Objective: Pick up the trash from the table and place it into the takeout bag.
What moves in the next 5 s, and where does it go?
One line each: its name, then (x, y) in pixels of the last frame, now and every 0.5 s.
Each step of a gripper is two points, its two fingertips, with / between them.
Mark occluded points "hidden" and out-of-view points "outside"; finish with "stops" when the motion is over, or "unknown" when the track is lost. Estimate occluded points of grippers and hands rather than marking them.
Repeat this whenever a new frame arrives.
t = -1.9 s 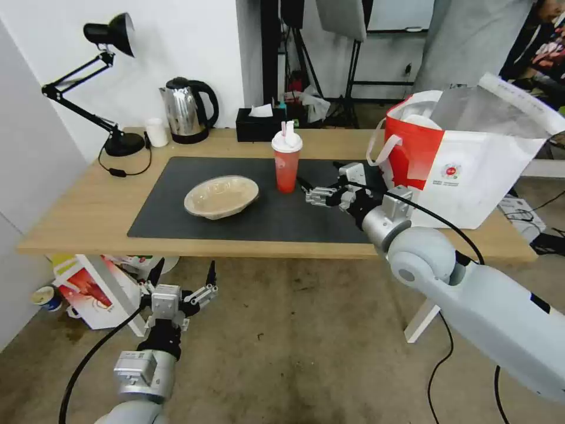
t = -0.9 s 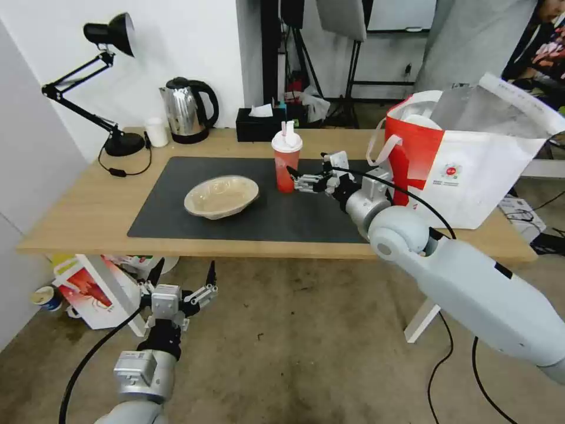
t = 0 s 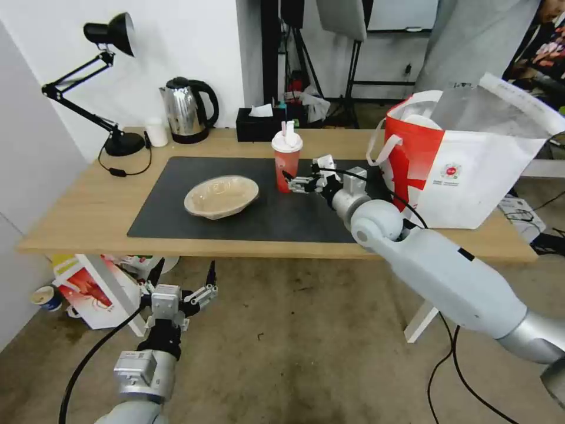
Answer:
robot's right gripper: (313, 161)/(282, 172) (312, 164)/(282, 175) (315, 164)/(285, 174) (319, 159)/(289, 168) (312, 157)/(283, 166) (309, 156)/(280, 165) (299, 162)/(278, 168) (295, 164)/(288, 166) (291, 163)/(291, 163) (291, 159)/(291, 159) (295, 149)/(292, 150)

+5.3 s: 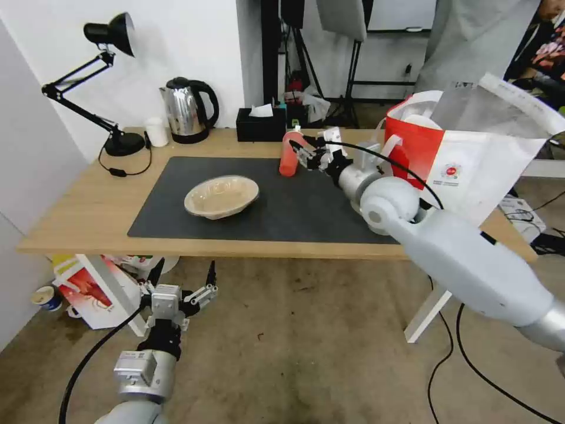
robot's right gripper: (305, 136)/(291, 141) (325, 133)/(290, 145) (344, 141)/(304, 154) (344, 148)/(306, 157) (331, 150)/(297, 154) (325, 155)/(292, 158) (310, 159)/(279, 160) (305, 154)/(273, 155) (308, 153)/(277, 154) (310, 156)/(280, 156) (303, 159)/(273, 159)

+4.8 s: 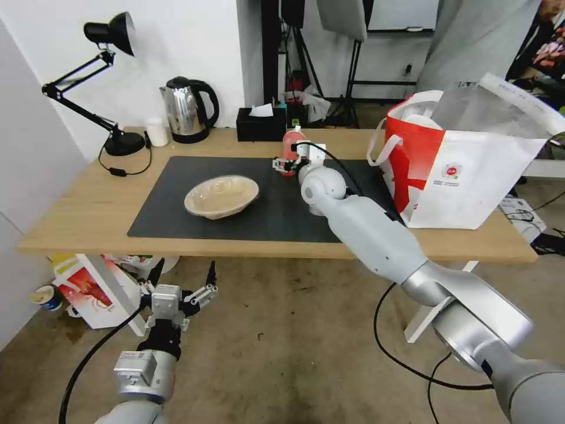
red drink cup with white lid: (292, 152) (292, 152) (292, 152) (292, 152) (292, 152) (293, 152) (294, 151) (292, 149) (292, 140) (295, 125) (299, 110)
robot's right gripper: (305, 158)/(275, 157) (306, 160)/(277, 160) (307, 158)/(277, 158) (304, 161)/(275, 161) (307, 162)/(278, 163) (305, 163)/(277, 164) (303, 165)/(278, 165) (297, 165)/(283, 165) (300, 159)/(285, 159) (304, 145)/(288, 147) (313, 133)/(296, 137)

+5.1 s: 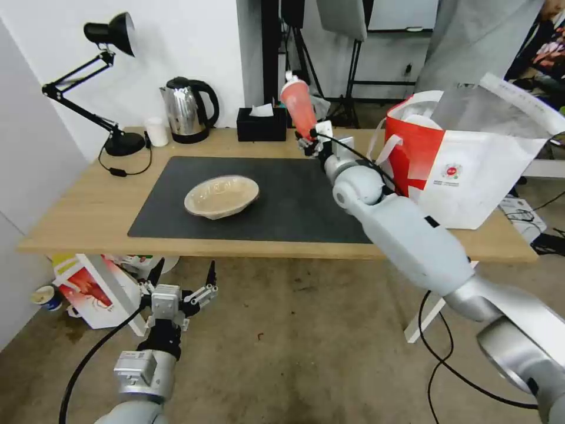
red drink cup with white lid: (299, 107) (314, 72) (343, 40) (387, 18) (448, 4) (465, 38) (473, 64) (471, 63) (473, 54) (454, 97) (443, 135)
robot's right gripper: (314, 127)/(297, 131) (332, 96)/(312, 102) (366, 66)/(343, 73) (411, 46)/(385, 54) (471, 32)/(440, 41) (492, 76)/(462, 83) (489, 96)/(460, 101) (486, 92)/(458, 98) (489, 80)/(461, 86) (494, 84)/(454, 92) (501, 82)/(449, 93)

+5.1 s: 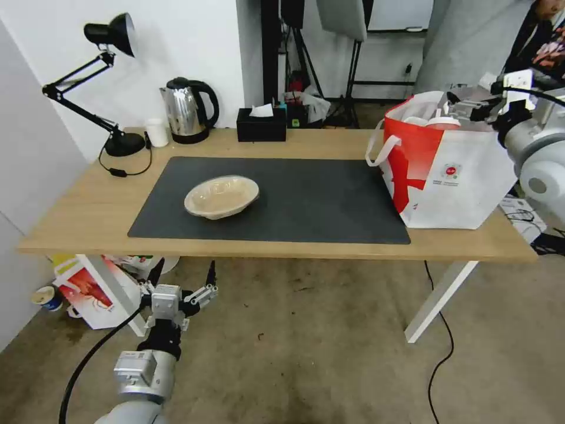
robot's right gripper: (502, 82)/(449, 92) (494, 65)/(438, 75) (523, 49)/(452, 57) (560, 99)/(480, 101) (535, 155)/(461, 153) (499, 198)/(430, 194) (476, 232)/(410, 228) (455, 243)/(392, 241) (439, 247)/(379, 247) (442, 250)/(381, 249) (445, 249)/(384, 247)

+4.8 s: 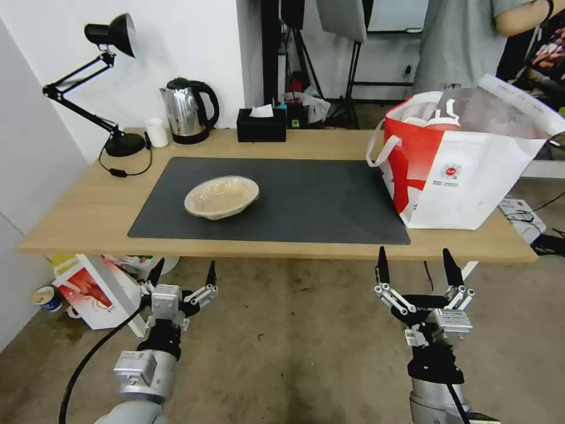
robot's left gripper: (165, 261)/(213, 263) (165, 261)/(213, 263) (165, 261)/(213, 263) (165, 261)/(213, 263) (164, 260)/(212, 262) (64, 227)/(127, 225) outside/(39, 199) outside/(81, 189) (31, 178)/(110, 188) (61, 165)/(131, 186) (83, 150)/(142, 178)

